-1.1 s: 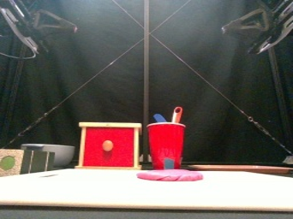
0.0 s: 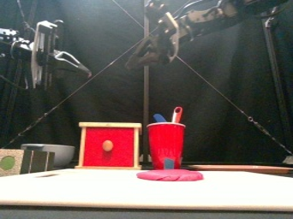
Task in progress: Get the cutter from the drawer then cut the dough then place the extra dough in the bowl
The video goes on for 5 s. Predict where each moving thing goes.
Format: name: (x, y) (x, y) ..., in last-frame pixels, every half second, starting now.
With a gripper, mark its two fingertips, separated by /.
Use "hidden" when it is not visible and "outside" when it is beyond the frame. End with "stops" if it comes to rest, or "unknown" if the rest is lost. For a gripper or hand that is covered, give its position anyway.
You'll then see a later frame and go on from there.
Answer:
left gripper: (91, 74)/(89, 76) (87, 101)/(85, 104) (97, 113)/(95, 116) (102, 121)/(96, 128) (107, 130)/(97, 141) (112, 137)/(98, 151) (114, 141)/(100, 153) (114, 143)/(103, 150) (114, 143)/(103, 150) (112, 142)/(102, 150) (110, 141)/(99, 150)
right gripper: (126, 66)/(128, 68) (107, 115)/(109, 117) (111, 123)/(114, 124) stops

